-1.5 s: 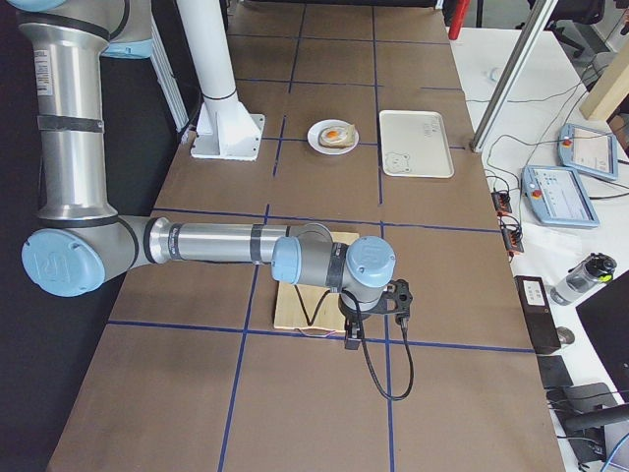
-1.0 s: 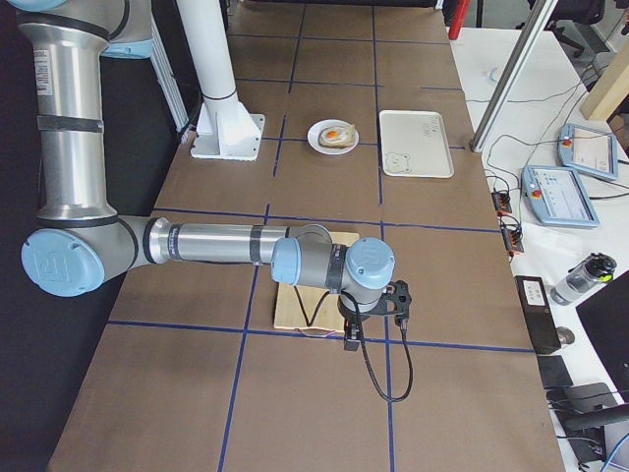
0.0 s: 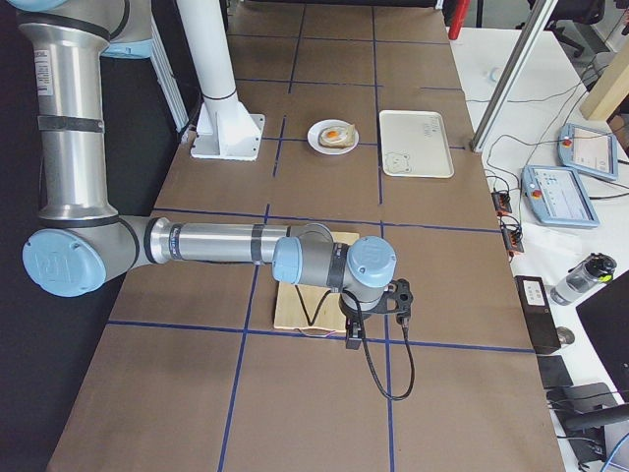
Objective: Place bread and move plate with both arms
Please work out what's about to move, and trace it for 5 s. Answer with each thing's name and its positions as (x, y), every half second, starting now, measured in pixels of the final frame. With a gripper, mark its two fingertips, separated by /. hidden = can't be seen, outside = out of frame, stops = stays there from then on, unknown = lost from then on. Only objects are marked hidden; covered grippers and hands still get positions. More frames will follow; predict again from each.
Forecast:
robot's right gripper: (351, 303)/(350, 339) (358, 296)/(358, 331) (365, 282)/(366, 316) (355, 266)/(352, 297) (338, 261)/(332, 289) (330, 259)/(324, 285) (322, 265)/(316, 288) (322, 271)/(316, 293) (322, 271)/(317, 291) (321, 272)/(317, 290) (320, 280)/(320, 283)

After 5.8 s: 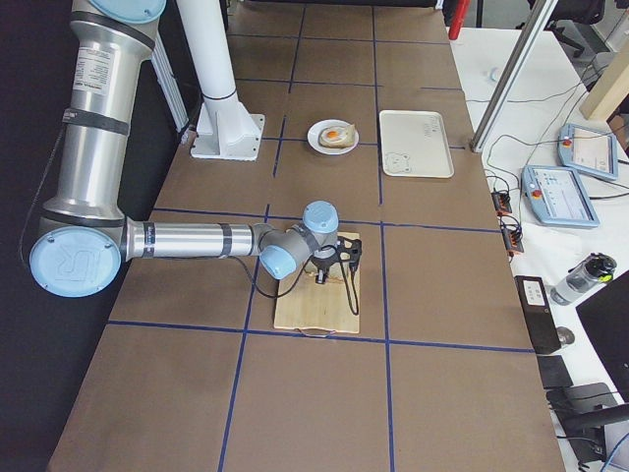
plain bread slice: (326, 265) (338, 247) (351, 229) (362, 201) (365, 177) (353, 158) (342, 139) (337, 132) stops
robot's left gripper: outside outside (366, 11)/(365, 16) (366, 38)/(368, 40) (362, 51)/(365, 54) (359, 64)/(362, 67) (356, 70)/(359, 74) (356, 71)/(358, 74) (355, 72)/(358, 75) (351, 80)/(353, 84) (347, 95)/(349, 95)
robot's right gripper: (326, 275)/(325, 276) (339, 254)/(339, 255) (350, 235)/(350, 236) (360, 222)/(360, 223) (372, 168)/(372, 169) (357, 134)/(357, 135) (344, 128)/(344, 129) (333, 137)/(333, 137) (333, 136)/(333, 137) (347, 117)/(346, 137) (370, 121)/(366, 145)

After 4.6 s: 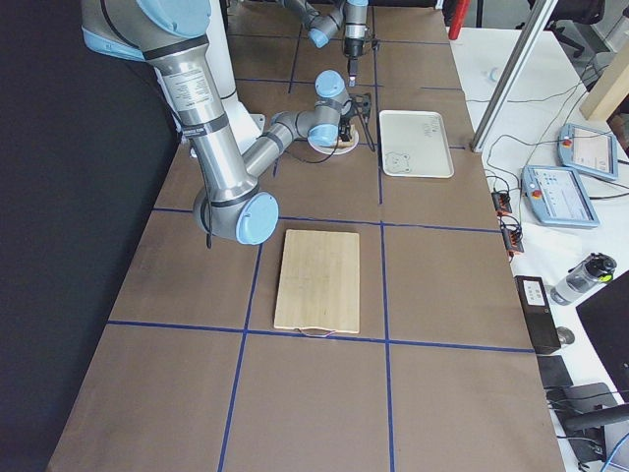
plain bread slice: (336, 135) (336, 135) (336, 135) (336, 135) (336, 135) (336, 135) (335, 136) (337, 136) (359, 128) (397, 118) (416, 123)
round white plate: (333, 137) (333, 137) (333, 137) (333, 137) (333, 137) (333, 137) (332, 139) (335, 140) (357, 134) (395, 124) (415, 129)
toast with fried egg: (336, 137) (336, 137) (336, 137) (336, 137) (336, 137) (336, 137) (335, 139) hidden hidden (398, 123) (416, 128)
robot's left gripper: (350, 83)/(352, 86) (346, 98)/(348, 97) (337, 110)/(339, 109) (330, 119)/(332, 119) (330, 124)/(331, 124) (329, 127)/(330, 127) (328, 128)/(329, 128) (330, 125)/(330, 124) (341, 115)/(341, 115) (378, 115)/(379, 115) (402, 123)/(403, 123)
robot's right gripper: (351, 115)/(350, 138) (371, 124)/(368, 147) (369, 137)/(370, 159) (367, 142)/(368, 163) (365, 143)/(366, 164) (365, 144)/(366, 165) (365, 145)/(365, 166) (364, 154)/(366, 175) (364, 177)/(369, 199) (359, 214)/(369, 238) (358, 227)/(365, 252)

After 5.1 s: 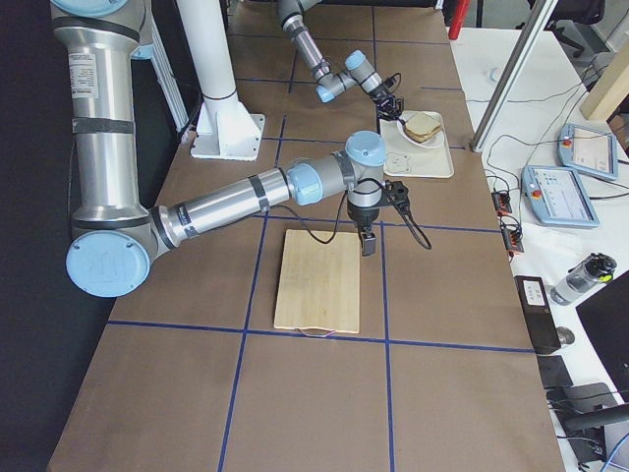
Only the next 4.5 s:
robot's left gripper: (403, 124)/(404, 124) (396, 126)/(405, 121) (387, 91)/(402, 85) (379, 47)/(389, 47) (374, 9)/(376, 16) outside outside stops
robot's right gripper: (359, 228)/(366, 254) (361, 230)/(368, 257) (363, 235)/(368, 263) (345, 266)/(349, 297) (326, 283)/(327, 317) (326, 287)/(326, 322) stops

